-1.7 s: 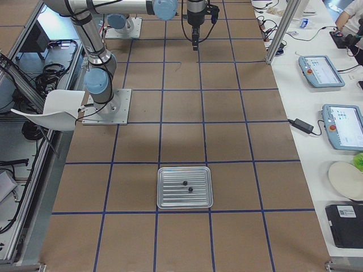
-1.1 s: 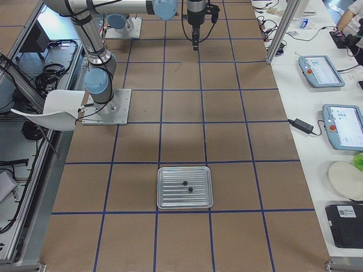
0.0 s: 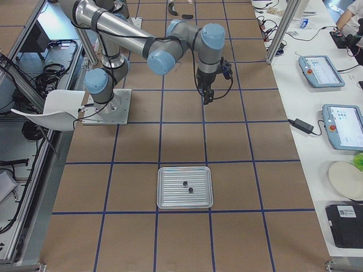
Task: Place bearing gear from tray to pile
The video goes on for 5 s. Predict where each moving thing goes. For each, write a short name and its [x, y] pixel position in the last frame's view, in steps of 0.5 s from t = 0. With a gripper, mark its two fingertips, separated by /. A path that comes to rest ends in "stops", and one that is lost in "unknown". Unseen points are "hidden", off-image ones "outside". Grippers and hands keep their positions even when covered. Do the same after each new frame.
robot's right gripper: [200, 85]/[205, 100] [199, 133]/[206, 149] [191, 167]/[200, 184] [190, 182]/[199, 199] [190, 185]/[199, 201] [190, 187]/[196, 198] [189, 187]/[194, 196] [191, 190]/[193, 194] [193, 186]/[196, 191] [210, 147]/[212, 151] [218, 92]/[220, 95]

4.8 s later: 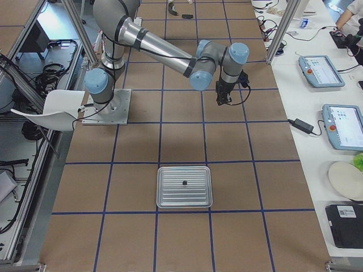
robot's left gripper: outside outside outside outside/[190, 1] outside/[192, 3] [195, 5]/[195, 12] [197, 24]/[197, 32] [197, 38]/[196, 46] [196, 46]/[195, 54] [194, 49]/[193, 55] [192, 49]/[190, 55]
robot's right gripper: [218, 107]/[220, 111] [212, 67]/[212, 70] [199, 54]/[199, 56] [193, 51]/[193, 54] [200, 48]/[199, 58] [210, 54]/[211, 65] [210, 76]/[214, 89] [198, 116]/[205, 132] [182, 162]/[192, 178] [181, 176]/[189, 189] [180, 177]/[186, 189]

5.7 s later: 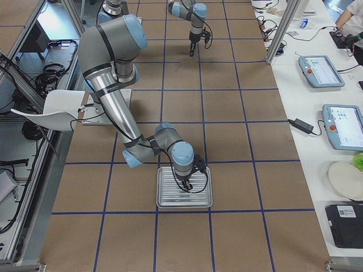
robot's left gripper: [192, 51]/[191, 54] [195, 44]/[195, 46] [202, 13]/[202, 15] outside outside/[193, 1] [189, 5]/[189, 7] [186, 8]/[186, 10] [186, 3]/[186, 9] outside/[195, 3] outside/[202, 5] [203, 10]/[203, 18]
robot's right gripper: [181, 178]/[187, 189] [183, 179]/[187, 188] [183, 180]/[187, 187] [184, 181]/[186, 185] [188, 160]/[190, 165] [196, 122]/[197, 126] [203, 86]/[203, 89] [196, 59]/[196, 62] [189, 52]/[189, 54] [191, 50]/[190, 56] [201, 34]/[199, 44]

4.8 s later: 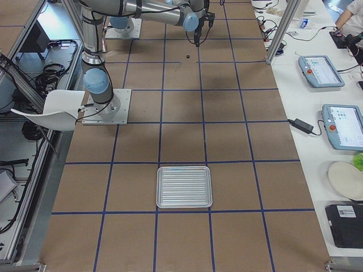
small black bearing gear: [188, 57] [188, 57] [188, 57] [188, 57] [188, 57] [188, 57] [188, 57] [188, 57] [189, 54] [191, 50] hidden
robot's left gripper: [203, 5]/[204, 13] [202, 18]/[201, 26] [199, 31]/[199, 39] [194, 43]/[195, 51] [190, 47]/[191, 55] [189, 48]/[189, 56] [190, 49]/[190, 55] [189, 50]/[190, 55] [189, 52]/[190, 55] [192, 49]/[192, 51] [200, 30]/[200, 32]
robot's right gripper: [199, 38]/[197, 47] [199, 29]/[197, 40] [191, 26]/[192, 37] [198, 21]/[199, 33] [198, 23]/[198, 35] [196, 28]/[195, 39] [198, 28]/[197, 39] [200, 28]/[200, 40] [198, 32]/[197, 44] stops

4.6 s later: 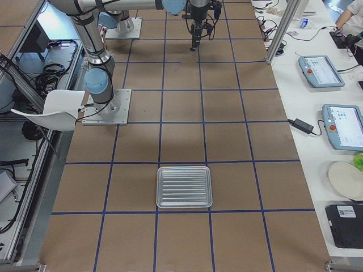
robot's left gripper: [193, 48]/[193, 50] [200, 26]/[201, 28] [200, 6]/[200, 8] outside [191, 1]/[190, 2] [189, 6]/[189, 7] [188, 6]/[188, 7] [188, 3]/[188, 6] outside outside outside

